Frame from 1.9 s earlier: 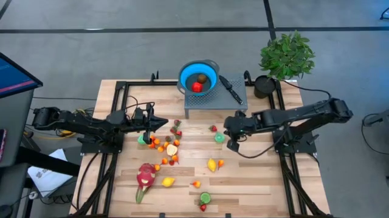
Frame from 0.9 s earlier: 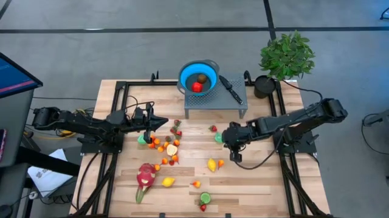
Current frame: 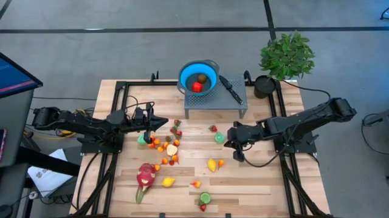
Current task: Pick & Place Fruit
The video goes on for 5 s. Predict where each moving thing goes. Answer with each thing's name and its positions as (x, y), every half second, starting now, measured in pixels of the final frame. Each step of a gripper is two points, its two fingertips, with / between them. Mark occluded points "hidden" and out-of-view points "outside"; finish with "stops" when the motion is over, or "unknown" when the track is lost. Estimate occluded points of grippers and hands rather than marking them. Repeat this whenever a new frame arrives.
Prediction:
robot's right gripper: (225, 146)/(225, 146) (224, 146)/(224, 146) (227, 145)/(227, 144) (225, 146)/(227, 134) (224, 142)/(227, 129) (221, 141)/(225, 130) (222, 141)/(226, 131) (219, 140)/(223, 130) (216, 142)/(220, 132) (215, 145)/(218, 133) (216, 151)/(218, 139)

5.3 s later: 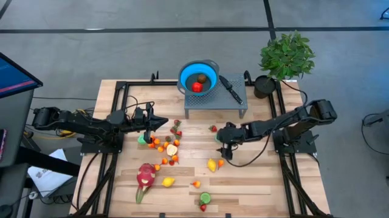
robot's right gripper: (217, 150)/(219, 138) (217, 146)/(220, 134) (217, 147)/(220, 135) (215, 146)/(218, 136) (213, 146)/(216, 136) (213, 146)/(216, 136) (213, 145)/(215, 137) (213, 142)/(214, 139) stops

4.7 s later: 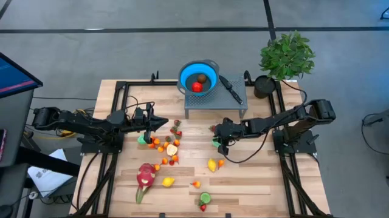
robot's right gripper: (213, 139)/(214, 138) (216, 141)/(217, 139) (218, 142)/(218, 139) (217, 142)/(219, 136) (222, 143)/(224, 134) (228, 146)/(231, 136) (228, 149)/(231, 139) (225, 150)/(227, 140) (221, 151)/(223, 141) stops

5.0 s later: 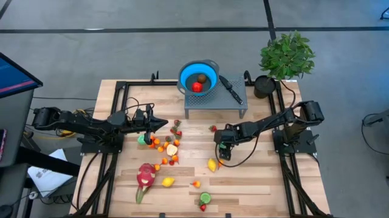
light green toy fruit: (222, 144) (222, 144) (219, 142) (215, 139) (208, 133) (197, 107) (198, 86) (201, 86) stops
robot's right gripper: (219, 150)/(222, 140) (219, 150)/(222, 140) (220, 149)/(221, 141) (218, 149)/(219, 141) (205, 141)/(205, 133) (194, 110)/(195, 101) (195, 89)/(197, 81) (195, 87)/(198, 77) (195, 93)/(197, 85) (205, 116)/(205, 115) (217, 123)/(217, 123)

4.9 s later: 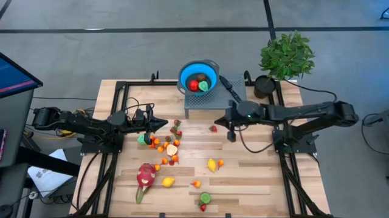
robot's right gripper: (214, 123)/(214, 123) (224, 127)/(224, 127) (226, 129)/(226, 129) (226, 136)/(226, 135) (218, 141)/(221, 135) (213, 138)/(219, 130) (211, 134)/(217, 126) stops

